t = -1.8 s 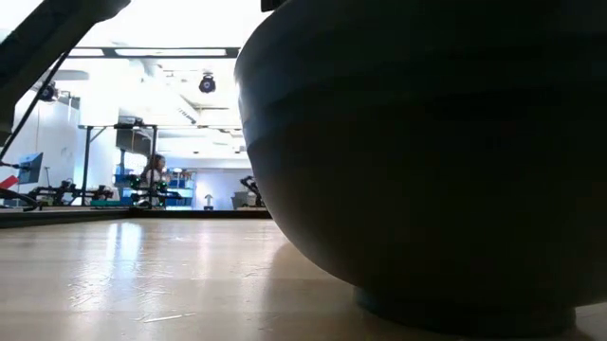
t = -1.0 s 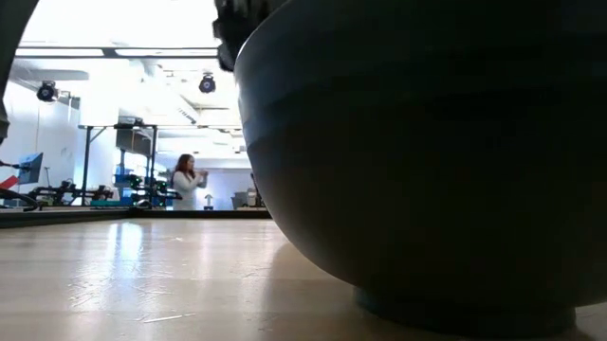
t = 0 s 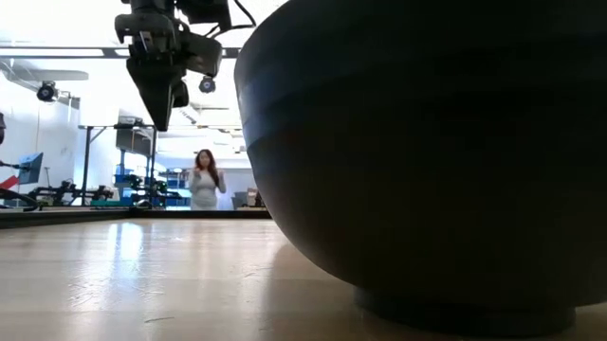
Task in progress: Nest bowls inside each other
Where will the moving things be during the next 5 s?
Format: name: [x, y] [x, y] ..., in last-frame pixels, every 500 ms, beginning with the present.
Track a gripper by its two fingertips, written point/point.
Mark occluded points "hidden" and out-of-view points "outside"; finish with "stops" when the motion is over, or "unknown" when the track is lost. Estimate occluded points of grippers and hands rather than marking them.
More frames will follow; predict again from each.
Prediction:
robot's left gripper: [162, 129]/[162, 129] [170, 131]/[170, 131] [168, 131]/[168, 131] [161, 128]/[161, 128] [161, 128]/[161, 128] [164, 127]/[164, 127] [169, 127]/[169, 127] [174, 127]/[174, 127] stops
robot's right gripper: [603, 212]/[602, 212] outside [390, 5]/[390, 5] [357, 65]/[357, 65] [377, 102]/[377, 102] [382, 104]/[378, 104] [373, 54]/[362, 57] [382, 58]/[382, 58] [373, 41]/[373, 41] [375, 69]/[375, 69] [373, 74]/[372, 74]

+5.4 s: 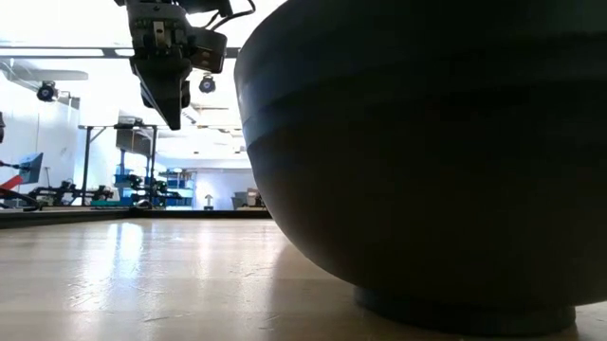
robot's left gripper: [176, 127]/[176, 127] [181, 126]/[181, 126] [180, 127]/[180, 127] [180, 127]/[180, 127] [180, 127]/[180, 127] [180, 126]/[180, 126] [178, 124]/[178, 124] [157, 108]/[157, 108] [60, 106]/[60, 106] [114, 73]/[114, 73] [103, 89]/[103, 89]
robot's right gripper: [375, 77]/[375, 77] [491, 52]/[482, 60] outside outside outside outside outside [335, 24]/[335, 24] [333, 82]/[333, 82] [344, 102]/[344, 103] [341, 117]/[341, 117]

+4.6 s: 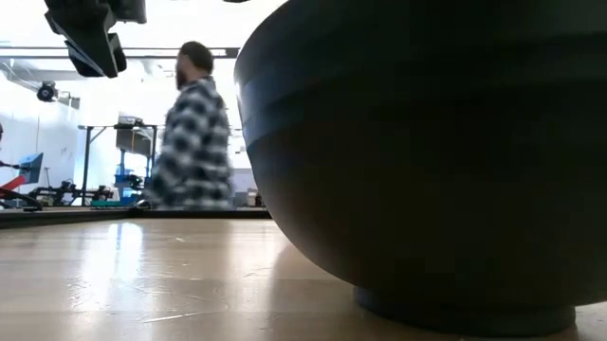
robot's left gripper: [115, 74]/[115, 74] [102, 90]/[102, 90] [100, 87]/[100, 87] [104, 83]/[104, 82] [108, 85]/[108, 85] [107, 85]/[107, 85] [109, 87]/[109, 87] [109, 88]/[109, 88] [109, 88]/[109, 88] [110, 114]/[110, 114] [140, 117]/[140, 117]
robot's right gripper: [342, 105]/[342, 105] [341, 120]/[341, 120] [330, 109]/[334, 112] [332, 91]/[337, 95] [342, 104]/[342, 104] [342, 70]/[342, 70] [310, 30]/[310, 30] [317, 53]/[317, 53] [430, 5]/[430, 5] outside/[470, 29] [485, 122]/[485, 152]

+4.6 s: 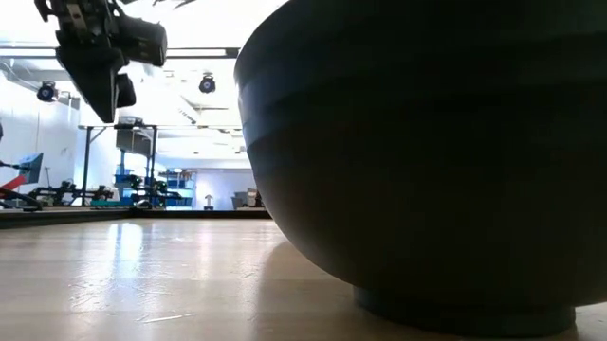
dark ribbed bowl: [465, 142] [451, 141] [437, 139] [414, 135] [384, 128] [341, 109] [367, 36] hidden [341, 2] [342, 34] [331, 64]
robot's left gripper: [110, 120]/[110, 120] [161, 99]/[161, 99] [215, 22]/[215, 22] [211, 16]/[211, 16] [202, 4]/[202, 4] outside stops
robot's right gripper: [476, 23]/[469, 65] [482, 128]/[483, 157] [489, 165]/[494, 186] [459, 100]/[466, 130] [454, 134]/[464, 163] [430, 202]/[441, 221] [424, 153]/[425, 154] [362, 11]/[362, 11] [350, 43]/[351, 43] [353, 77]/[353, 77] [336, 105]/[336, 105]

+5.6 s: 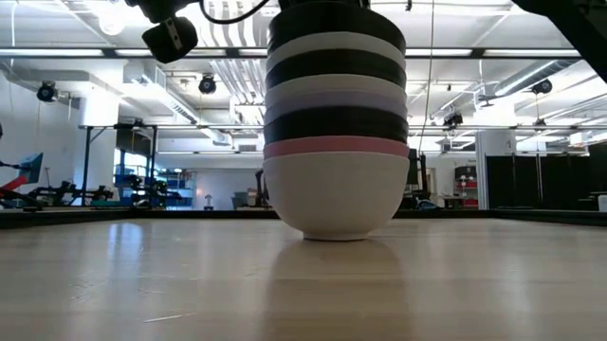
dark ribbed bowl: [336, 62] [337, 84] [337, 84] [337, 83] stops
robot's left gripper: outside outside outside outside outside outside outside [13, 95]/outside outside outside [6, 73]/[6, 72]
robot's right gripper: [339, 109]/[339, 111] [334, 93]/[341, 105] [331, 67]/[337, 79] [332, 84]/[332, 84] [339, 96]/[339, 96] [328, 67]/[328, 67] outside outside [454, 23]/[454, 23] [469, 8]/[469, 8] [485, 17]/[485, 17]

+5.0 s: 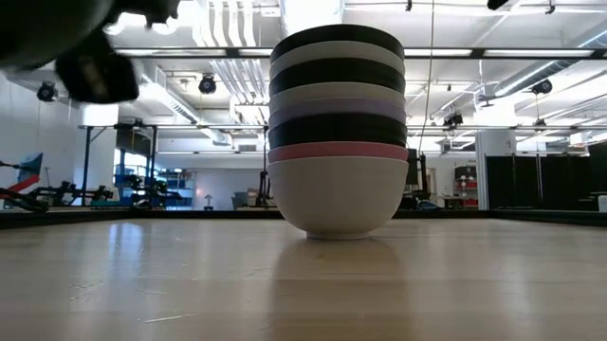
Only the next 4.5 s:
dark green bowl: [24, 8] hidden hidden [325, 6] [341, 23] [337, 40] [334, 57] [332, 68] [334, 64] [336, 57]
robot's left gripper: [6, 73]/[6, 72] [165, 7]/[165, 7] outside [303, 27]/[303, 27] [311, 68]/[311, 68] [307, 93]/[307, 93] [304, 95]/[309, 87] [296, 73]/[307, 55] [299, 55]/[300, 54] [292, 71]/[292, 71]

